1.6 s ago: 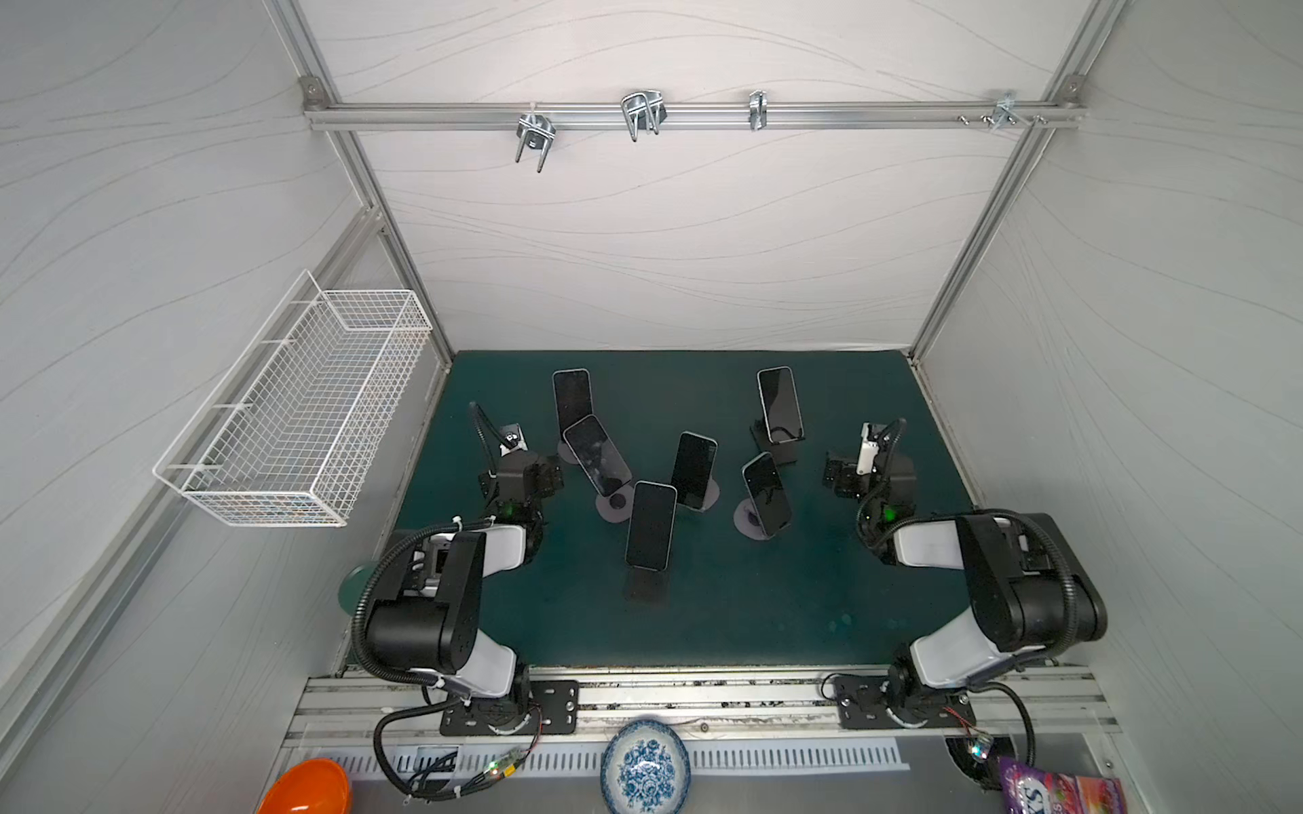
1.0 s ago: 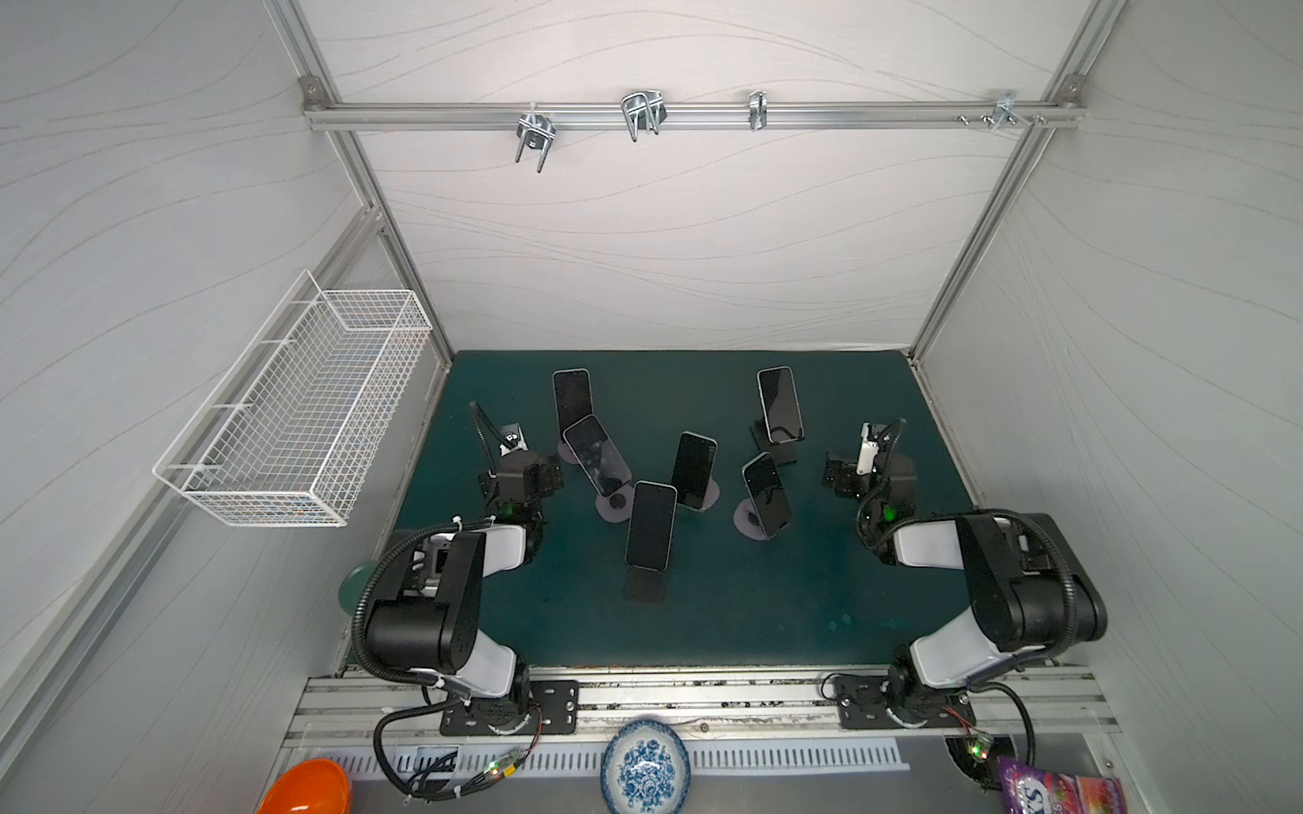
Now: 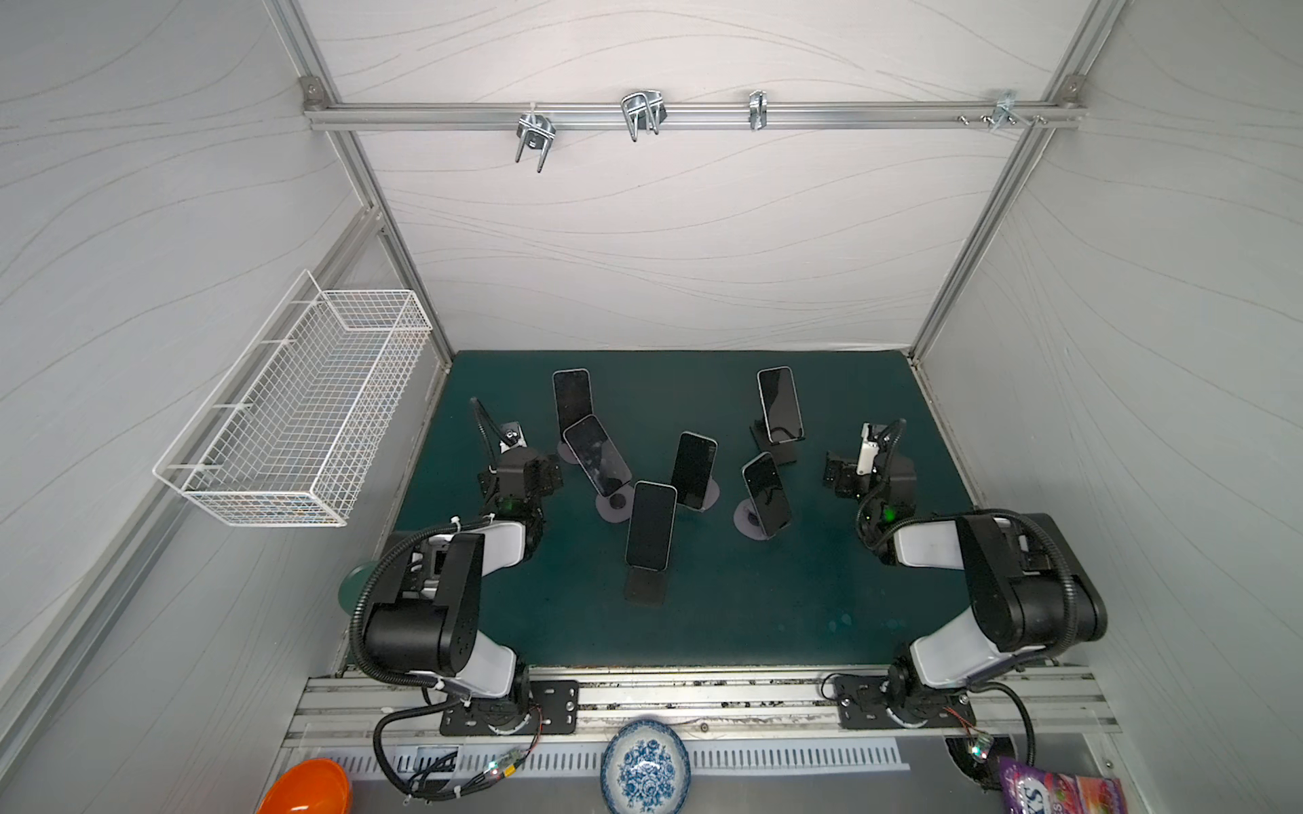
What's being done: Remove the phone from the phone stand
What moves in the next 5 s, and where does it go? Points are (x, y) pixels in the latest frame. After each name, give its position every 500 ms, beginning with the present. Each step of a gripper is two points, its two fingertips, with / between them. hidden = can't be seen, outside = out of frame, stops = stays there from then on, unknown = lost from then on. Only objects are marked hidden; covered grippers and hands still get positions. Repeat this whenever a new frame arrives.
left gripper: (556, 456)/(560, 480) (546, 431)/(554, 458) (535, 404)/(548, 434) (532, 375)/(547, 413) (579, 383)/(584, 420) (634, 414)/(623, 453) (670, 445)/(647, 483) (676, 477)/(645, 522) (677, 483)/(644, 527) (684, 480)/(649, 523) (690, 484)/(656, 525)
right gripper: (829, 458)/(825, 482) (837, 444)/(832, 472) (842, 429)/(840, 460) (834, 407)/(842, 445) (824, 400)/(839, 443) (815, 414)/(835, 456) (792, 458)/(817, 498) (788, 493)/(818, 531) (790, 504)/(822, 540) (784, 513)/(816, 547) (778, 513)/(810, 545)

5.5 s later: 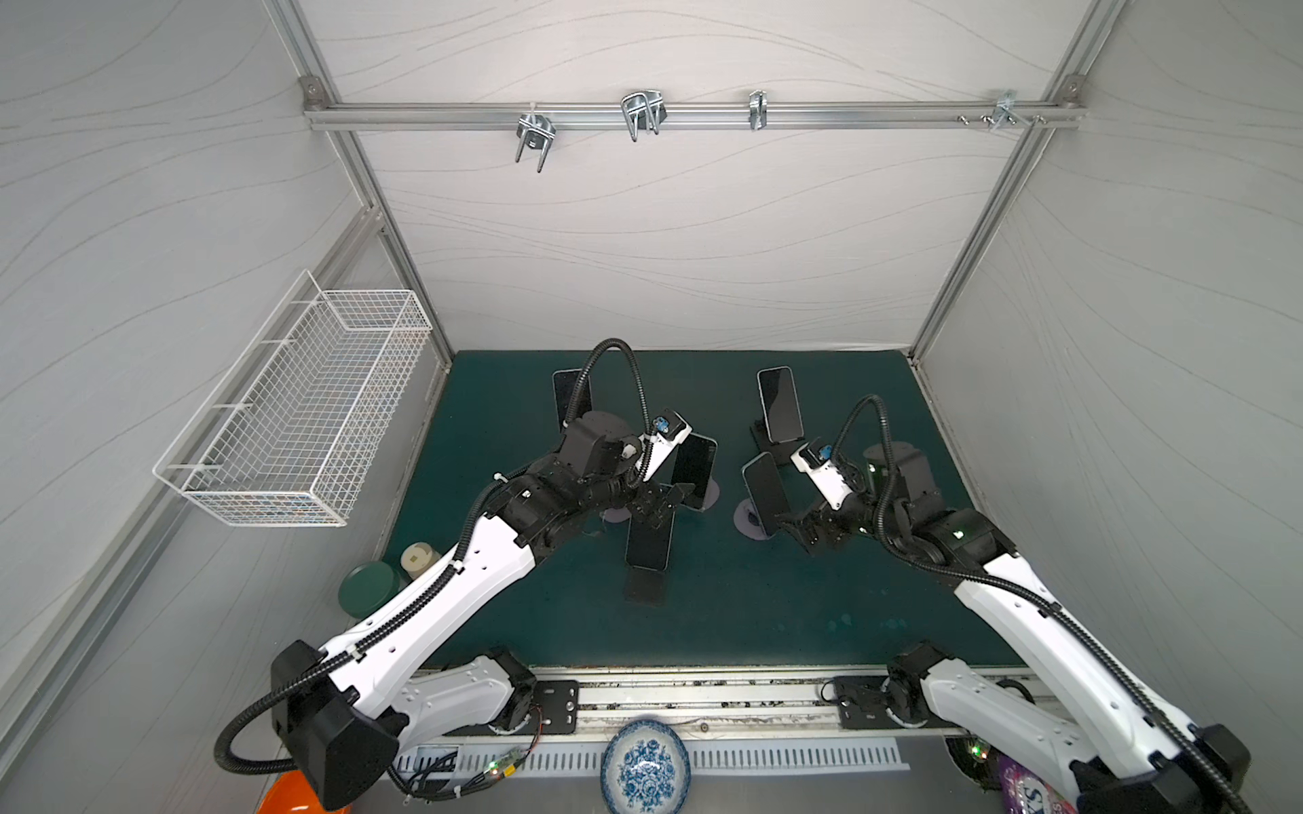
left gripper: (692, 486)/(658, 525) (691, 492)/(658, 530) (696, 498)/(665, 534) (705, 500)/(674, 533) (713, 499)/(682, 529) stops
right gripper: (774, 517)/(806, 547) (776, 519)/(807, 549) (783, 516)/(814, 548) (780, 512)/(809, 542) (770, 507)/(794, 533) (759, 505)/(784, 531) (751, 505)/(778, 529) (747, 501)/(776, 523) stops

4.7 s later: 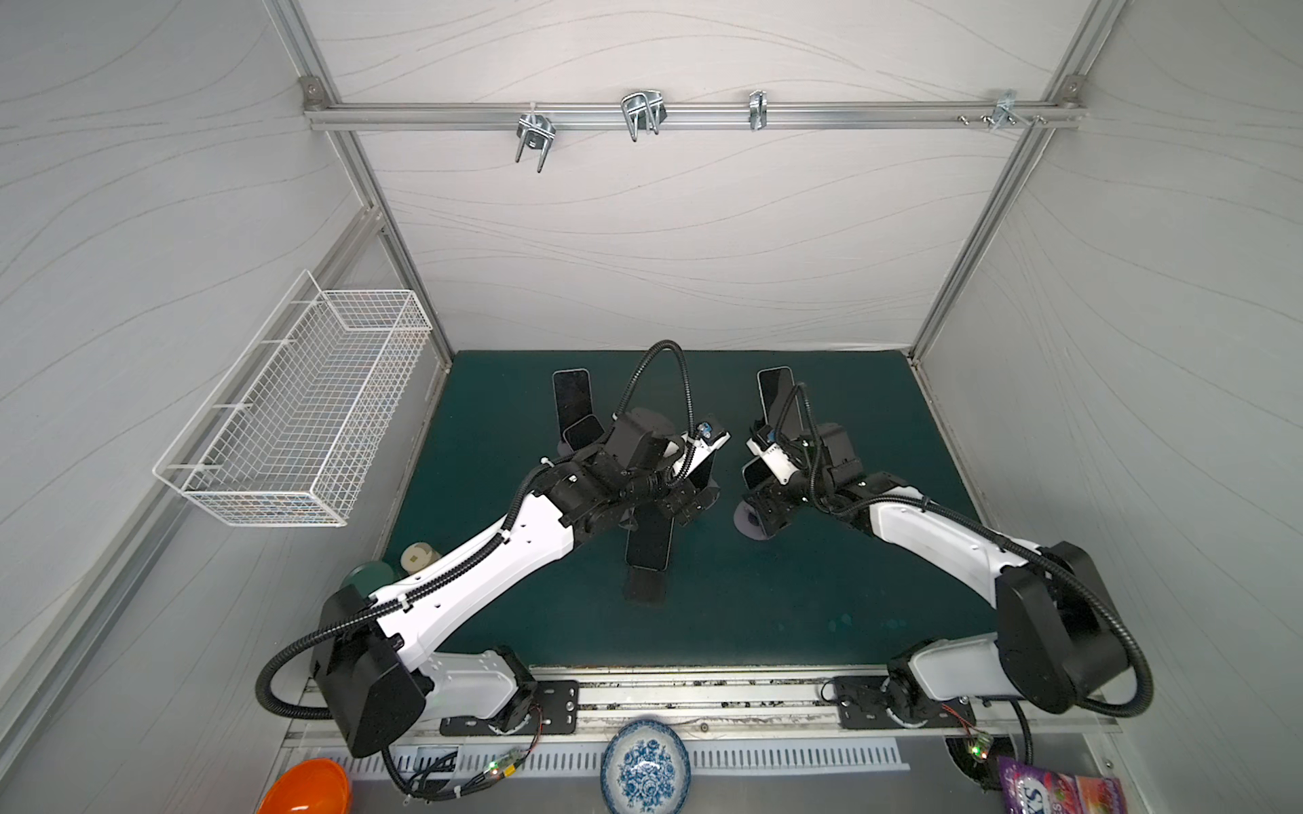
black smartphone: (766, 492) (770, 492) (776, 490) (778, 486) (781, 484) (785, 483) (793, 474) (802, 455) (814, 439) (835, 428) (852, 420)
left gripper: (717, 490)/(684, 523) (717, 490)/(684, 523) (717, 490)/(684, 523) (715, 489)/(684, 522) (715, 487)/(684, 520) (717, 484)/(686, 516) (722, 478)/(691, 510) (727, 467)/(697, 502) (723, 457)/(695, 491) (709, 445)/(682, 478) (703, 442)/(675, 475)
right gripper: (747, 501)/(778, 517) (752, 501)/(784, 515) (758, 498)/(790, 513) (760, 493)/(793, 509) (763, 490)/(795, 506) (767, 489)/(801, 504) (774, 478)/(810, 491) (784, 457)/(821, 466) (795, 438)/(832, 445) (816, 422)/(853, 426) (834, 411)/(871, 413)

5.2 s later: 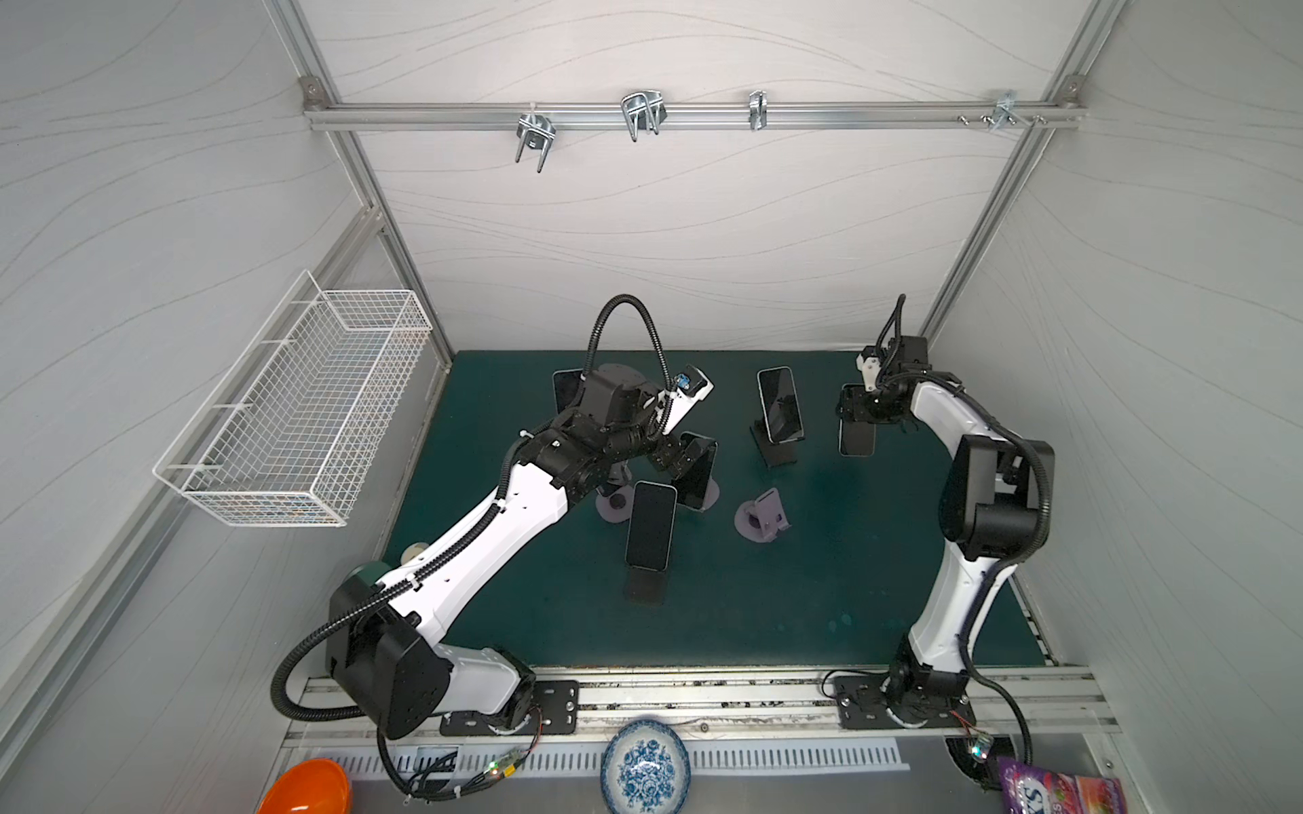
left gripper: (704, 446)/(676, 478) (721, 462)/(690, 496) (726, 474)/(694, 507) (725, 477)/(693, 510) (723, 476)/(692, 509) stops

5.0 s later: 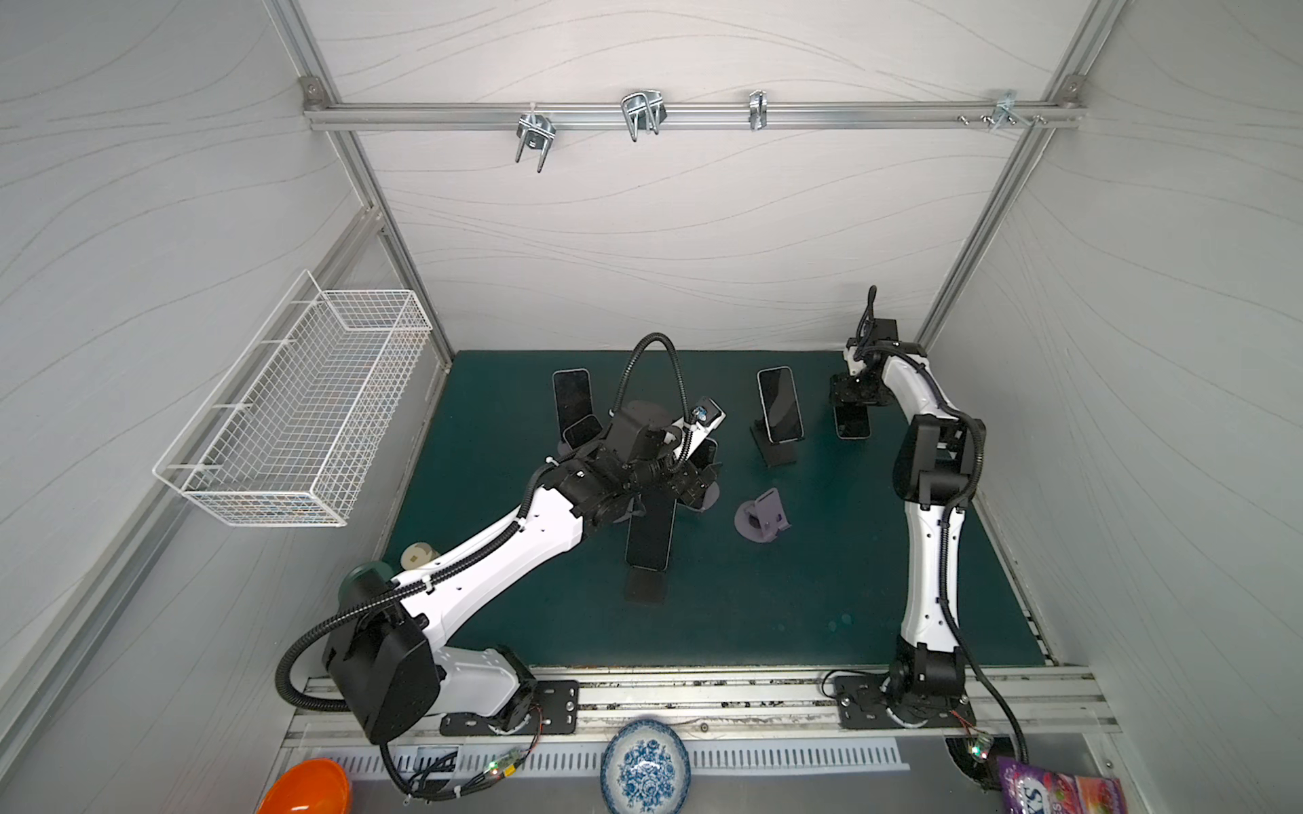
left gripper: (719, 468)/(692, 503) (719, 468)/(692, 503) (719, 468)/(692, 503) (719, 468)/(692, 503) (719, 468)/(692, 503) (719, 468)/(692, 503) (720, 458)/(694, 495) (719, 434)/(696, 474) (706, 423)/(687, 460) (694, 434)/(670, 474) (694, 453)/(671, 494)
right gripper: (831, 397)/(867, 399) (830, 402)/(867, 403) (829, 405)/(865, 405) (828, 405)/(866, 405) (825, 405)/(867, 405) (821, 405)/(869, 405) (823, 398)/(869, 401) (837, 375)/(875, 386) (867, 353)/(904, 376) (827, 346)/(862, 369) (813, 355)/(841, 377)

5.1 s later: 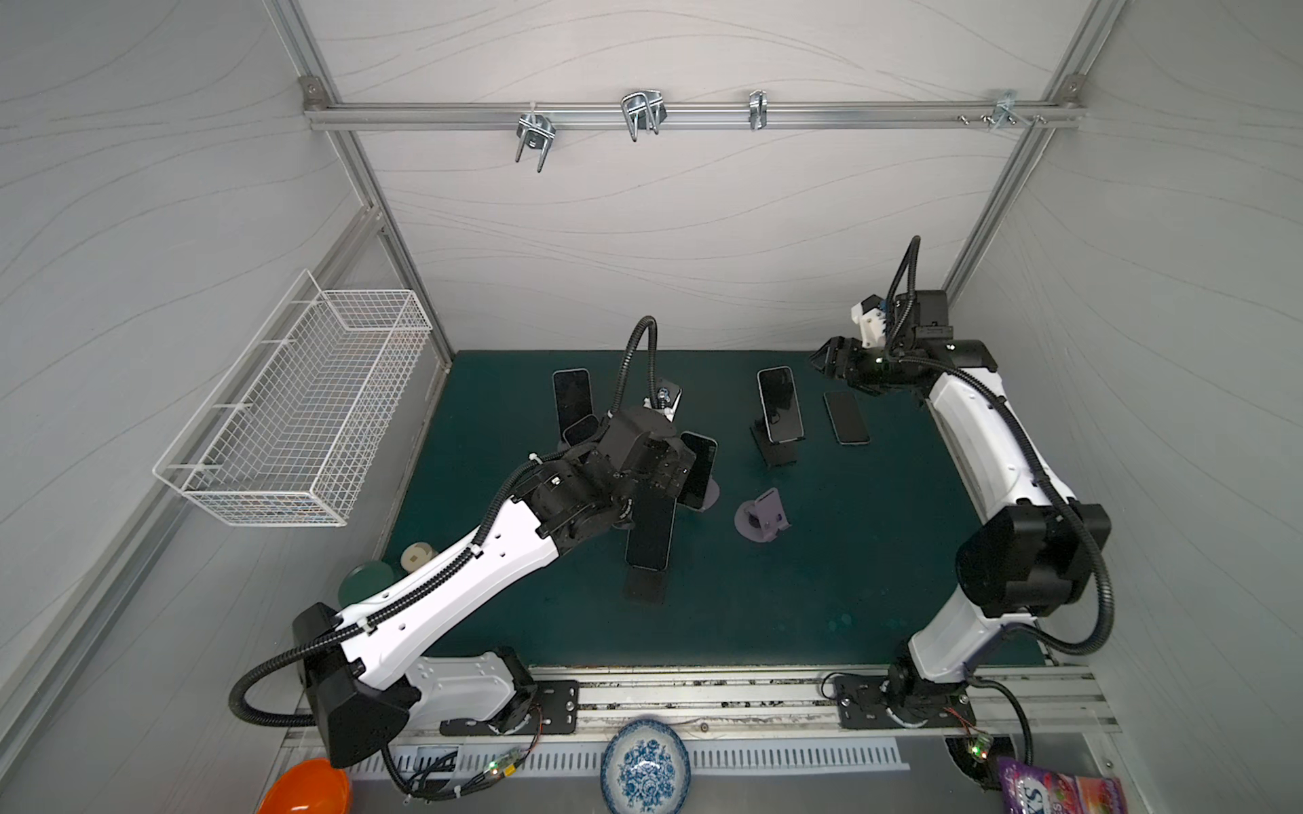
left gripper: (694, 456)/(672, 497) (695, 474)/(669, 510) (691, 476)/(664, 513) (688, 470)/(664, 510) (695, 479)/(671, 517) (701, 506)/(673, 540) (695, 519)/(670, 551) (687, 512)/(671, 542) (691, 510)/(676, 538) stops
right gripper: (812, 356)/(839, 379) (766, 411)/(787, 439) (748, 438)/(772, 471) (746, 456)/(774, 488) (761, 480)/(790, 511) (756, 503)/(790, 535) (746, 519)/(786, 553) stops

